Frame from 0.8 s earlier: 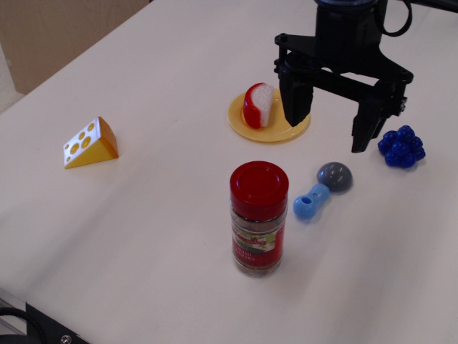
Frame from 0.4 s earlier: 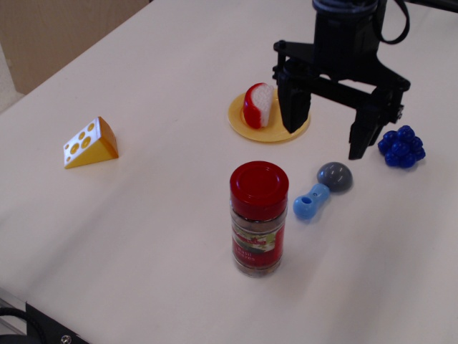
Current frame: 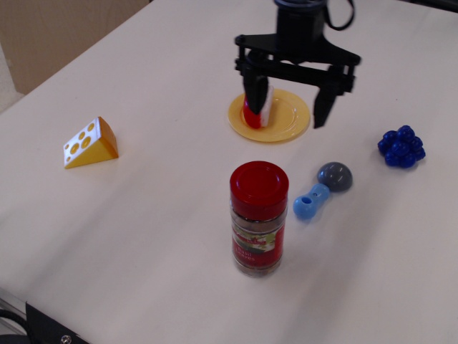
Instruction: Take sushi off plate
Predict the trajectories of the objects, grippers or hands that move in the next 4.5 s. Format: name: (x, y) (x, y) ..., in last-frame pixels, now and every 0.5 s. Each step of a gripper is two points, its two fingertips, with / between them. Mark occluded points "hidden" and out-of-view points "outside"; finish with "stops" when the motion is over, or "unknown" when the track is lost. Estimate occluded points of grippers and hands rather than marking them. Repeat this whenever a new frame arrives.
red and white toy sushi: (258, 106) (258, 106) (258, 106) (258, 106) (259, 108) (259, 109) (243, 117) (209, 158) (189, 182) (183, 188)
black robot gripper: (257, 113)/(318, 128) (251, 110)/(307, 121) (244, 107)/(297, 115) (239, 106)/(288, 111) (239, 112)/(282, 116) (239, 118)/(275, 122) (223, 127)/(260, 132) (188, 169)/(226, 174) (163, 188)/(209, 193) (142, 179)/(200, 183)

